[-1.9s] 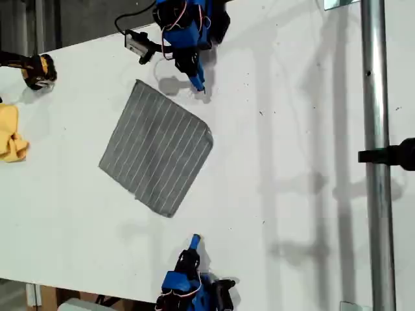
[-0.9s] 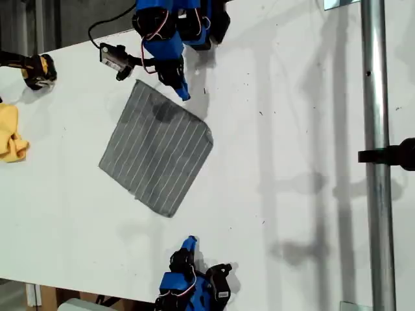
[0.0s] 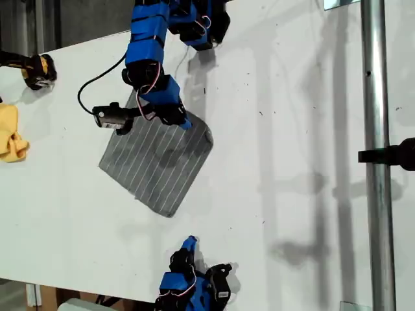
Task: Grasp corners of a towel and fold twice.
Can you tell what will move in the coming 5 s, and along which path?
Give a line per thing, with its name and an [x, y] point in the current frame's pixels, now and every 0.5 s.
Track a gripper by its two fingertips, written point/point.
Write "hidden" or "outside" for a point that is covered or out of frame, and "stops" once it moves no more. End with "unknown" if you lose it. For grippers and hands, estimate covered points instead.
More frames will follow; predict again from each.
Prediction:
robot's left gripper: [193, 234]/[193, 235] [193, 234]/[193, 235] [192, 234]/[193, 235] [192, 234]/[193, 235] [192, 234]/[193, 235] [192, 234]/[193, 235] [192, 234]/[193, 235] [189, 234]/[189, 234] [177, 228]/[177, 228] [164, 212]/[164, 212] [160, 202]/[157, 205]
robot's right gripper: [185, 123]/[185, 123] [186, 122]/[191, 136] [187, 122]/[197, 144] [192, 124]/[199, 145] [198, 120]/[203, 142] [200, 122]/[204, 142] [201, 122]/[202, 129] [200, 123]/[200, 123] [201, 125]/[201, 125] stops

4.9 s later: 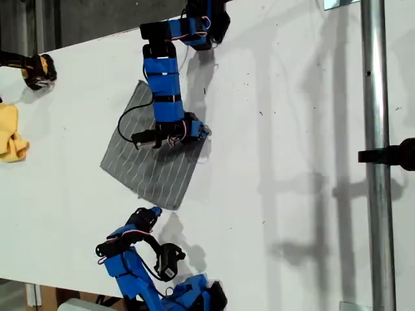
gray striped towel: [154, 148] [154, 148] [154, 148] [154, 148] [154, 148] [154, 148] [154, 147] [156, 149] [167, 156] [170, 158] [165, 153]
robot's left gripper: [160, 203]/[160, 204] [158, 203]/[148, 213] [160, 204]/[148, 215] [168, 202]/[157, 212] [169, 206]/[160, 216] [172, 206]/[164, 214] [171, 204]/[170, 206] [172, 202]/[171, 203] [169, 209]/[169, 210] [171, 212]/[171, 213] [143, 197]/[143, 198]
robot's right gripper: [204, 125]/[204, 125] [204, 125]/[204, 125] [204, 125]/[204, 125] [204, 125]/[204, 125] [204, 124]/[204, 124] [204, 123]/[204, 123] [204, 122]/[204, 122] [201, 124]/[201, 124] [208, 128]/[208, 128] [205, 128]/[205, 128] [177, 107]/[177, 107]

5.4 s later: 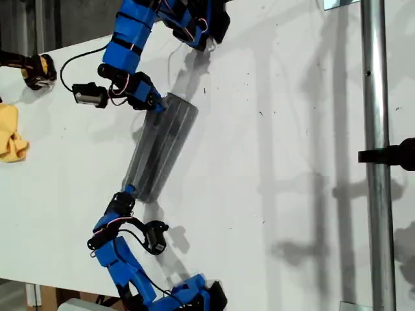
gray striped towel: [160, 147] [155, 143] [156, 146] [156, 151] [156, 151] [156, 151] [156, 150] [156, 150] [155, 152] [154, 154] [154, 155]
robot's left gripper: [133, 187]/[133, 188] [130, 183]/[129, 183] [141, 187]/[140, 188] [143, 195]/[143, 196] [139, 208]/[136, 220] [121, 219]/[120, 232] [140, 240]/[140, 249] [168, 237]/[167, 239] [172, 233]/[171, 235] [174, 234]/[174, 236] [175, 235]/[175, 237]
robot's right gripper: [162, 97]/[162, 97] [152, 90]/[152, 90] [171, 94]/[171, 94] [180, 96]/[180, 96] [177, 90]/[179, 107] [166, 71]/[164, 90] [177, 65]/[172, 82] [190, 69]/[183, 87] [182, 82]/[174, 101] [181, 96]/[175, 116] [173, 109]/[171, 117]

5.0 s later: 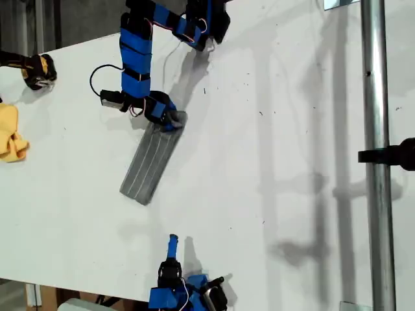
gray striped towel: [154, 155] [167, 139] [179, 123] [179, 126] [172, 140] [169, 147] [167, 151] [166, 155] stops
robot's left gripper: [175, 235]/[175, 237] [175, 235]/[175, 237] [175, 235]/[175, 237] [175, 235]/[175, 237] [175, 235]/[175, 237] [175, 234]/[174, 237] [175, 234]/[174, 237] [175, 233]/[174, 235] [183, 226]/[183, 228] [195, 228]/[195, 231] [199, 233]/[197, 236]
robot's right gripper: [173, 109]/[171, 117] [178, 97]/[178, 98] [192, 70]/[192, 70] [177, 102]/[176, 103] [162, 130]/[161, 131] [165, 148]/[165, 149] [155, 163]/[150, 180] [129, 138]/[126, 142] [182, 85]/[182, 85] [197, 80]/[194, 85] [196, 80]/[195, 85]

